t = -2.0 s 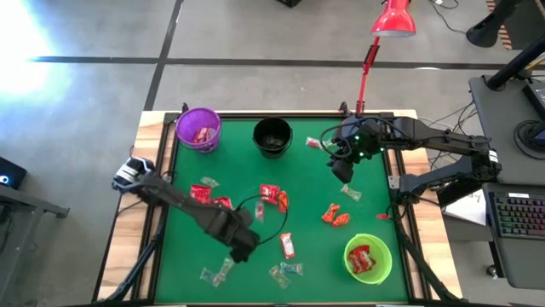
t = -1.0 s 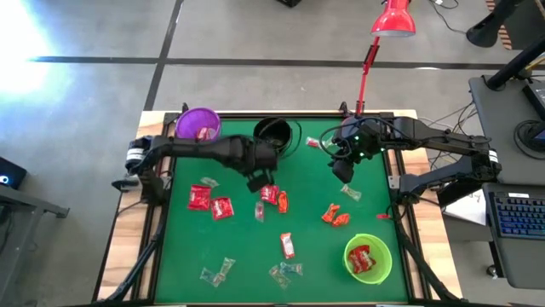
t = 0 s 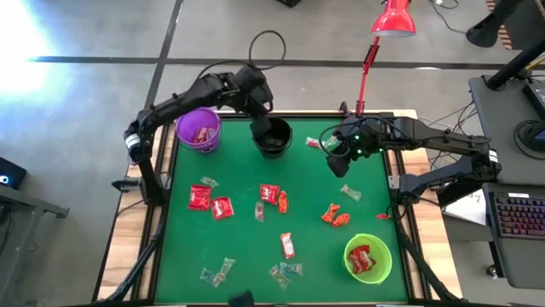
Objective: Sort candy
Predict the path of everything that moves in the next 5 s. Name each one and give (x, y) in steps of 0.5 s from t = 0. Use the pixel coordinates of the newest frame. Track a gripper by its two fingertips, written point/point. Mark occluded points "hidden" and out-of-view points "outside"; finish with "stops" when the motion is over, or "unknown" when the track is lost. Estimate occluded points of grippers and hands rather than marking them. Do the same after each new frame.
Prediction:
clear wrapped candy: hidden (267, 122) (268, 129) (271, 136) (273, 143) stops
robot's left gripper: (267, 113)/(267, 113) (267, 129)/(267, 129) (267, 133)/(267, 133) (270, 129)/(271, 132) (256, 136)/(256, 141) (245, 155)/(245, 158) (232, 168)/(232, 171) (219, 165)/(219, 168) (215, 160)/(216, 164) stops
robot's right gripper: (327, 157)/(330, 152) (325, 154)/(330, 150) (323, 152)/(328, 148) (320, 151)/(325, 148) (320, 151)/(325, 148) (320, 152)/(325, 148) (312, 171)/(316, 166) (292, 186)/(295, 180) (286, 189)/(291, 183) (283, 196)/(288, 190) (280, 199)/(285, 193)

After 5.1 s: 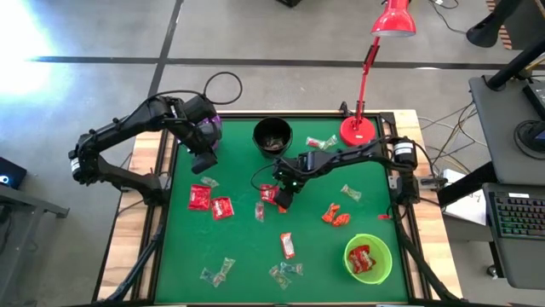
orange wrapped candy: (283, 201) (282, 200) (281, 199) (272, 176) (273, 156) (279, 134) (282, 120) (281, 120) stops
robot's left gripper: (216, 160)/(217, 163) (216, 160)/(217, 163) (214, 158)/(214, 161) (218, 156)/(219, 159) (230, 147)/(231, 152) (251, 127)/(253, 135) (271, 127)/(273, 134) (276, 129)/(277, 135) (280, 123)/(281, 129) stops
robot's right gripper: (280, 199)/(284, 193) (282, 198)/(284, 196) (284, 195)/(284, 195) (275, 170)/(275, 170) (276, 152)/(276, 152) (278, 126)/(278, 126) (284, 113)/(284, 113) (282, 113)/(282, 113) stops

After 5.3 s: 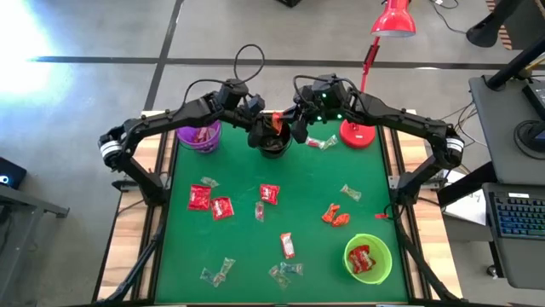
orange wrapped candy: (277, 123) hidden hidden hidden hidden hidden hidden hidden (204, 135) stops
robot's left gripper: (278, 131)/(278, 131) (246, 130)/(246, 130) (216, 129)/(216, 130) (198, 129)/(198, 129) (194, 128)/(196, 131) (195, 131)/(198, 135) (209, 158)/(211, 162) (201, 166)/(205, 170) (196, 183)/(201, 185) (201, 188)/(206, 189) (197, 192)/(204, 194)
robot's right gripper: (281, 117)/(282, 114) (289, 119)/(292, 113) (301, 123)/(303, 118) (303, 126)/(306, 121) (309, 128)/(311, 123) (316, 124)/(319, 120) (313, 127)/(315, 122) (311, 129)/(314, 124) (318, 138)/(320, 133) stops

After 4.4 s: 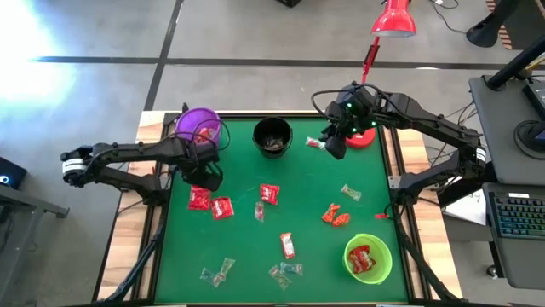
red candy packet: (199, 197) (199, 197) (199, 195) (198, 194) (207, 198) (220, 177) (234, 160) (248, 146) (261, 141) (264, 141) (268, 142)
robot's left gripper: (202, 186)/(206, 188) (197, 191)/(205, 193) (194, 195)/(201, 197) (199, 194)/(199, 195) (212, 197)/(212, 197) (225, 177)/(225, 177) (238, 155)/(238, 155) (252, 141)/(252, 141) (265, 133)/(265, 133) (268, 135)/(268, 135) (273, 136)/(273, 136)
robot's right gripper: (320, 140)/(322, 134) (320, 140)/(323, 133) (322, 139)/(324, 132) (323, 139)/(325, 132) (323, 139)/(325, 132) (322, 141)/(324, 134) (316, 139)/(318, 134) (295, 146)/(298, 139) (271, 150)/(275, 142) (263, 145)/(267, 138) (267, 143)/(268, 141)

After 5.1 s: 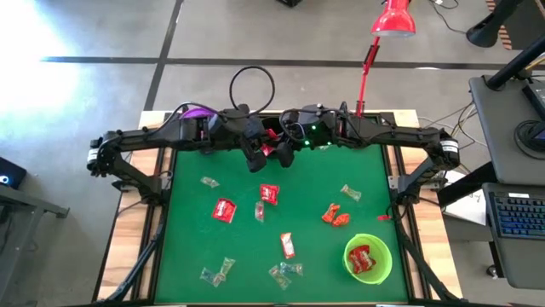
red candy packet: (268, 142) (276, 151) (288, 171) (313, 203) (355, 253) hidden hidden (362, 263) stops
robot's left gripper: (273, 136)/(273, 136) (266, 137)/(267, 139) (254, 129)/(256, 136) (250, 127)/(252, 134) (249, 128)/(251, 134) (249, 128)/(251, 134) (249, 128)/(251, 134) (249, 128)/(251, 135) (248, 131)/(251, 138) (276, 153)/(281, 159) (299, 170)/(304, 176)
robot's right gripper: (268, 143)/(268, 143) (275, 149)/(275, 149) (291, 172)/(291, 172) (317, 207)/(317, 206) (357, 241)/(357, 241) (374, 261)/(374, 261) (368, 264)/(374, 259) (342, 204)/(348, 200) (340, 162)/(346, 158) (350, 144)/(356, 139) (359, 134)/(365, 129)

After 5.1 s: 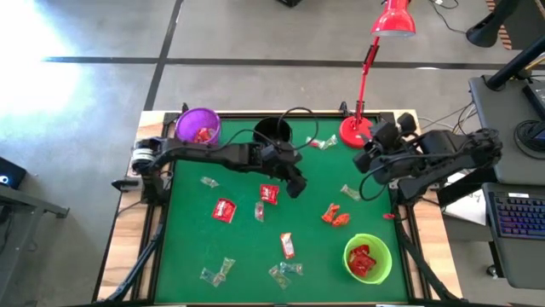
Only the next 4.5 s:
orange wrapped candy: (330, 212) (330, 212) (330, 212) (330, 212) hidden hidden hidden hidden hidden (318, 166)
robot's left gripper: (303, 173)/(307, 179) (321, 188)/(324, 194) (326, 195)/(329, 202) (334, 201)/(337, 208) (335, 210)/(338, 216) (332, 207)/(336, 213) (328, 205)/(332, 211) (329, 206)/(329, 207) (326, 193)/(326, 194) (313, 165)/(313, 166)

